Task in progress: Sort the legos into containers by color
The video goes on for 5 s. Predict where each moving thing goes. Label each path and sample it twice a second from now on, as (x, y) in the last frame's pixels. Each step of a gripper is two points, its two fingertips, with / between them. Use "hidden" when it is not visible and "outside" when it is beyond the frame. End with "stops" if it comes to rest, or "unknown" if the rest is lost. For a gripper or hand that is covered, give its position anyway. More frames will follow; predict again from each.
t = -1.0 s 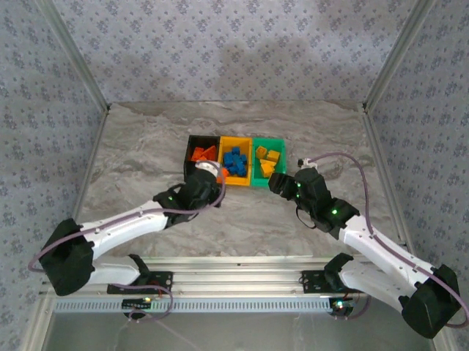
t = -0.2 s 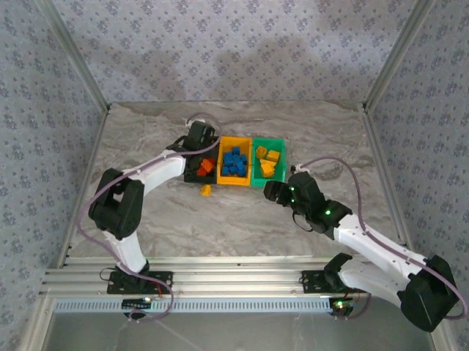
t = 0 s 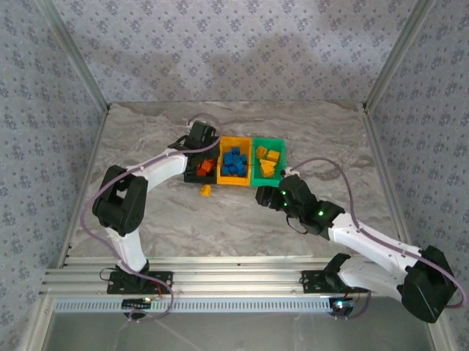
yellow lego brick: (206, 190) (206, 190) hidden hidden hidden hidden hidden hidden hidden (275, 159) (275, 159)
robot's left gripper: (200, 149)/(214, 147) (184, 151)/(208, 146) (162, 179)/(186, 173) (160, 182)/(184, 175) (161, 187)/(185, 180) (162, 196)/(185, 189) (162, 198)/(185, 191) (160, 198)/(184, 191) (133, 172)/(160, 163) (120, 177)/(145, 170) (127, 173)/(152, 168)
robot's right gripper: (260, 191)/(277, 194) (226, 197)/(245, 196) (199, 191)/(218, 191) (206, 191)/(215, 191) (218, 199)/(224, 199) (249, 179)/(255, 180) (269, 152)/(277, 155) (269, 146)/(287, 151) (290, 163)/(315, 173) (306, 164)/(331, 177) (315, 165)/(341, 175)

